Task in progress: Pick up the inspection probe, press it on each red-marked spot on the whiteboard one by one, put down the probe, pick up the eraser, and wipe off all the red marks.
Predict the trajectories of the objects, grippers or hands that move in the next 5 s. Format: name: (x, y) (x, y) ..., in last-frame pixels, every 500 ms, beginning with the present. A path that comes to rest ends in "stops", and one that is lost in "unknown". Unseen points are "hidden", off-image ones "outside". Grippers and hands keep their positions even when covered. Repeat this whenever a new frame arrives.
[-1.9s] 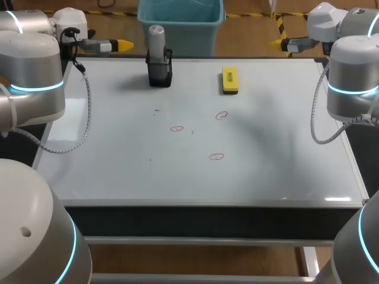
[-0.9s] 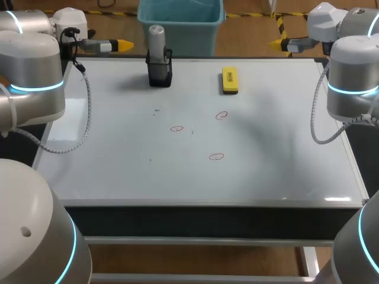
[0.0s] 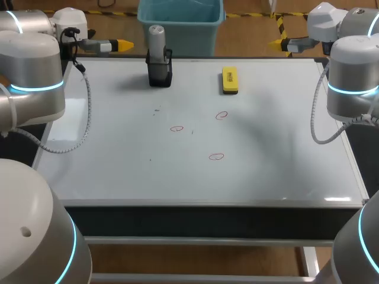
silver inspection probe: (158, 53) (158, 53) (158, 53) (158, 53) (158, 53) (158, 53) (158, 53) (158, 53) (158, 53) (157, 47) (156, 33)
robot's left gripper: (111, 37) (111, 37) (118, 37) (129, 36) (137, 39) (153, 38) (163, 38) (165, 41) (165, 41) (164, 34) (162, 17)

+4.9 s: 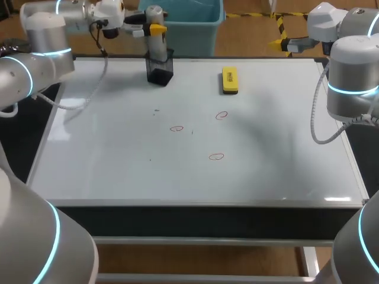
silver inspection probe: (156, 35) (155, 25) (135, 28) (115, 31) (105, 47) (101, 54) stops
robot's left gripper: (163, 20) (160, 6) outside (121, 16) (110, 33) (105, 38) stops
robot's right gripper: (287, 31) (287, 31) (287, 31) (287, 31) (287, 31) (287, 31) (285, 34) (277, 40) (261, 44) (250, 47) (248, 48)

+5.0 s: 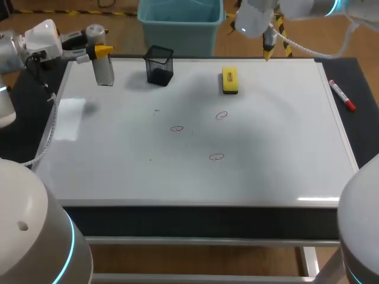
yellow whiteboard eraser: (230, 80) (230, 80) (230, 80) (230, 80) (230, 80) (231, 80) (232, 80) (243, 81) (254, 81) (267, 84) (289, 98)
robot's right gripper: (248, 48) (232, 65) (232, 72) (234, 79) (233, 80) (230, 80) (232, 82) (233, 80) (245, 76) (269, 84) (292, 99)

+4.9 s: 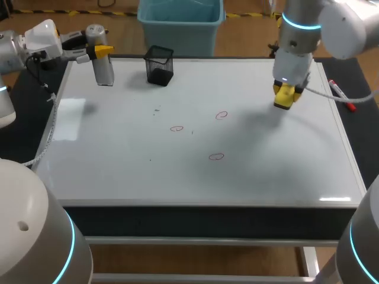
silver inspection probe: (101, 56) (101, 56) (101, 56) (114, 59) (133, 63) (151, 70) (162, 84) (171, 96) (173, 98) (175, 99) (175, 101)
yellow whiteboard eraser: (285, 95) (303, 107) (306, 108) stops
robot's left gripper: (105, 39) (105, 39) (105, 39) (105, 39) (124, 40) (160, 56) (174, 69) (179, 80) (181, 84) stops
robot's right gripper: (288, 96) (305, 107) stops

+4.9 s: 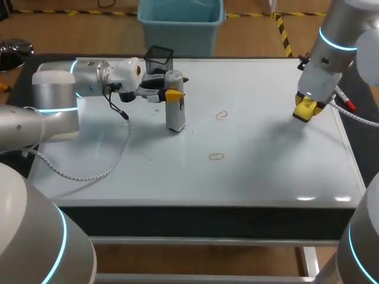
silver inspection probe: (175, 101) (174, 101) (161, 94) (140, 84) (119, 73) (99, 69) (89, 69) (86, 69) stops
yellow whiteboard eraser: (306, 108) (306, 108) (306, 108) (306, 108) (306, 108) (306, 108) (290, 108) (263, 107) (222, 110) (188, 116) (169, 121)
robot's left gripper: (182, 85) (181, 86) (181, 86) (171, 68) (128, 56) (101, 53) (90, 51) stops
robot's right gripper: (308, 108) (308, 108) (308, 108) (308, 108) (308, 108) (308, 108) (308, 108) (271, 106) (223, 110) (188, 117) (167, 122)

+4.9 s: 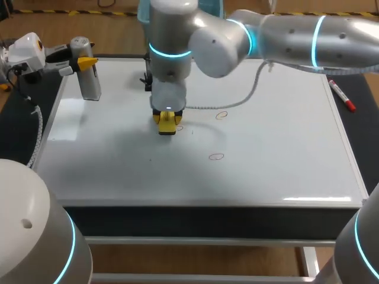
silver inspection probe: (86, 69) (86, 69) (86, 69) (86, 69) (86, 69) (86, 69) (86, 69) (86, 69) (92, 71) (121, 79) (159, 86)
yellow whiteboard eraser: (168, 121) (174, 122) (181, 124) (189, 120) (209, 103) (247, 92) (291, 98) (304, 102) (309, 104) stops
robot's left gripper: (90, 51) (90, 51) (90, 51) (90, 51) (90, 51) (90, 51) (90, 51) (90, 51) (91, 52) (127, 61) (170, 78)
robot's right gripper: (168, 121) (169, 128) (178, 126) (192, 122) (207, 102) (248, 94) (293, 100) (309, 105) stops

